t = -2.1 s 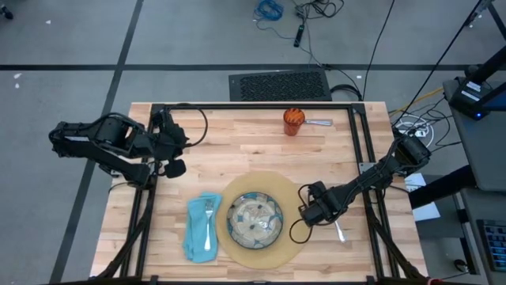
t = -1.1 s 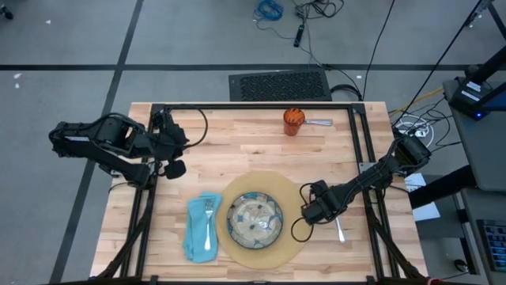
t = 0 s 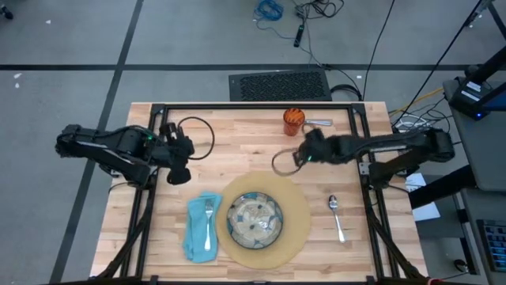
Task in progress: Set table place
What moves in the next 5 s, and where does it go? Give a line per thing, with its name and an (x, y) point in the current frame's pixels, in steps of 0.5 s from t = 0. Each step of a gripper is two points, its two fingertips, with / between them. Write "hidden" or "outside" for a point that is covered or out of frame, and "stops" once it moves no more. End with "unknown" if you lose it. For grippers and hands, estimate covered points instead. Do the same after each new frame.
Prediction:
silver table knife: (309, 122) (309, 122) (309, 122) (309, 122) (309, 122) (309, 122) (309, 122) (310, 125) (308, 127) (306, 131) (305, 131)
robot's right gripper: (304, 150)/(308, 148) (307, 131)/(312, 129) (318, 121)/(322, 119) (331, 125)/(334, 122) (329, 128)/(332, 125) (327, 122)/(331, 120) (325, 127)/(328, 125) (328, 139)/(331, 137) (321, 141)/(324, 139) (322, 148)/(325, 146) (322, 145)/(322, 145)

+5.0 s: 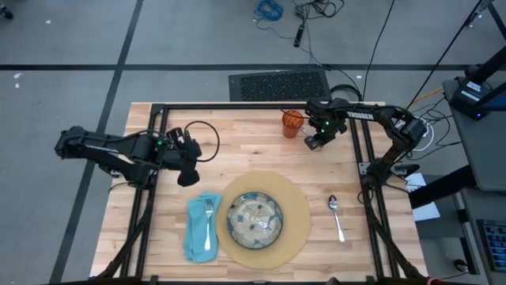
orange translucent cup: (292, 123) (292, 123) (290, 123) (285, 123) (279, 123) (275, 123) stops
robot's left gripper: (197, 152)/(198, 155) (197, 152)/(198, 155) (198, 155)/(199, 158) (198, 157)/(199, 160) (198, 159)/(199, 162) (198, 159)/(199, 162) (198, 159)/(199, 162) (198, 159)/(199, 162) (200, 159)/(201, 162) stops
robot's right gripper: (322, 145)/(322, 145) (317, 136)/(320, 134) (309, 126)/(312, 125) (300, 128)/(302, 127) (289, 125)/(291, 125) (290, 129)/(292, 128) (303, 131)/(307, 129) (312, 140)/(318, 138) (314, 144)/(319, 142) (316, 143)/(319, 142) (313, 143)/(314, 142)

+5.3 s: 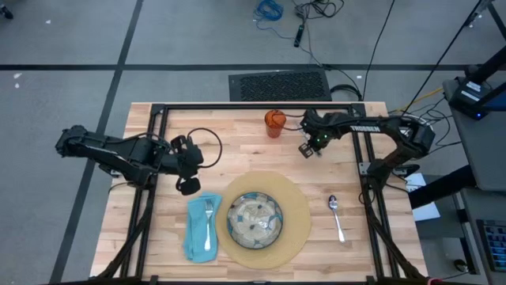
silver table knife: (309, 139) (309, 139) (309, 139) (309, 139) (308, 143) (306, 158) (308, 176) (311, 194) (315, 211) (319, 219) (320, 223)
robot's left gripper: (201, 163)/(202, 166) (201, 165)/(202, 169) (201, 166)/(202, 169) (201, 166)/(202, 170) (201, 169)/(202, 172) (200, 172)/(201, 175) (200, 175)/(200, 179) (199, 181)/(199, 184) (197, 185)/(197, 188) stops
robot's right gripper: (314, 147)/(314, 147) (310, 145)/(310, 145) (307, 134)/(311, 133) (308, 138)/(311, 136) (307, 144)/(307, 144) (307, 158)/(308, 157) (305, 179)/(306, 179) (309, 197)/(310, 197) (315, 212)/(316, 212) (319, 219)/(320, 219) (321, 226)/(322, 226)

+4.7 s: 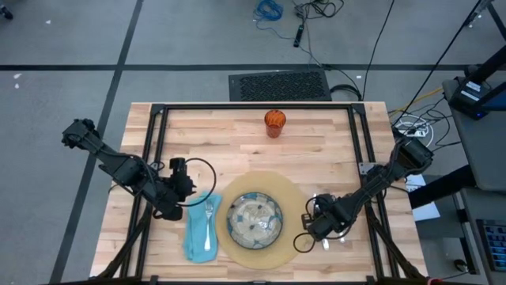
orange translucent cup: (275, 123) (275, 123) (275, 123) (275, 123) (275, 123) (275, 123) (275, 123) (275, 123) (275, 124) (273, 128) (269, 136)
robot's left gripper: (196, 188)/(196, 192) (197, 189)/(196, 192) (197, 189)/(197, 192) (199, 183)/(199, 186) (222, 145)/(223, 148) (250, 122)/(252, 124) (261, 118)/(263, 119) (264, 116)/(266, 117) (263, 117)/(265, 117) (266, 120)/(267, 120) (262, 125)/(262, 125)
robot's right gripper: (321, 222)/(322, 222) (321, 226)/(322, 226) (319, 226)/(323, 226) (321, 213)/(326, 211) (318, 195)/(323, 191) (317, 189)/(320, 185) (314, 188)/(318, 184) (315, 193)/(318, 188) (313, 199)/(316, 194) stops

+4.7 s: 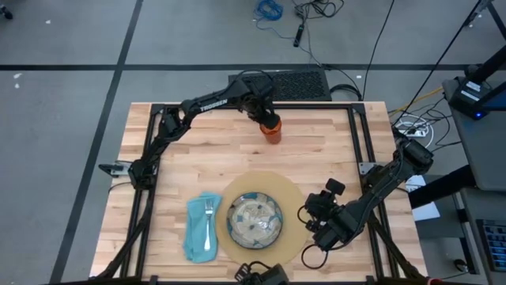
orange translucent cup: (271, 130) (268, 140) (273, 151) (279, 162) (285, 164) (290, 165) (292, 165) (292, 163) stops
robot's left gripper: (264, 122)/(264, 122) (262, 129)/(262, 129) (270, 141)/(270, 141) (275, 151)/(275, 151) (282, 153)/(282, 153) (286, 153)/(287, 156) (287, 155)/(288, 157) (291, 150)/(292, 153) (281, 148)/(282, 151) (234, 110)/(236, 114) (187, 103)/(189, 107)
robot's right gripper: (312, 200)/(314, 194) (312, 200)/(314, 194) (312, 200)/(314, 195) (311, 200)/(314, 195) (311, 201)/(314, 196) (311, 201)/(314, 195) (311, 201)/(314, 195) (311, 201)/(314, 195) (313, 198)/(316, 193) (322, 173)/(326, 168) (338, 149)/(342, 144)

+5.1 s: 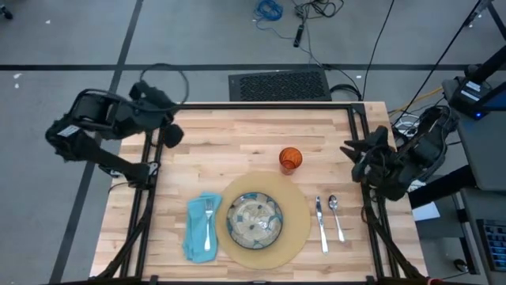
robot's left gripper: (179, 104)/(181, 108) (155, 109)/(158, 111) (176, 126)/(177, 129) (183, 145)/(184, 148) (190, 161)/(190, 164) (195, 163)/(195, 166) (194, 150)/(195, 153) (202, 147)/(203, 150) (214, 169)/(214, 172) (212, 155)/(212, 158) (213, 147)/(213, 147)
robot's right gripper: (340, 148)/(344, 143) (351, 131)/(354, 126) (354, 128)/(357, 123) (350, 144)/(351, 138) (342, 188)/(339, 182) (341, 192)/(339, 185) (336, 175)/(336, 172) (336, 135)/(338, 134) (323, 176)/(322, 174) (320, 177)/(320, 175) (319, 173)/(318, 171)

